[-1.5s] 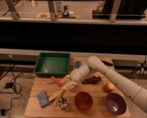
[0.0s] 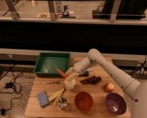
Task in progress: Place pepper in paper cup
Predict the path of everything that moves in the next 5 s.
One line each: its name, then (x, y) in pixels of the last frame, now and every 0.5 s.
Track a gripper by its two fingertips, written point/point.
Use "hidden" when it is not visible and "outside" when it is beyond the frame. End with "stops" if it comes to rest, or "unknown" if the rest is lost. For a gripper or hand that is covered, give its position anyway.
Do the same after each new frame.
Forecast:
red pepper: (62, 73) (64, 75) (64, 75) (64, 75) (64, 75) (64, 75) (64, 75) (64, 75) (64, 76) (64, 76) (66, 78)
robot's right gripper: (65, 79)/(64, 77) (66, 81)/(66, 79) (66, 81)/(66, 79) (66, 81)/(66, 79) (66, 81)/(66, 79) (66, 81)/(66, 79) (66, 81)/(66, 79) (66, 81)/(66, 79) (66, 81)/(66, 79) (67, 84)/(65, 77) (69, 87)/(65, 74)

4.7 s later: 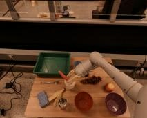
red pepper: (64, 76) (68, 80) (72, 84) stops

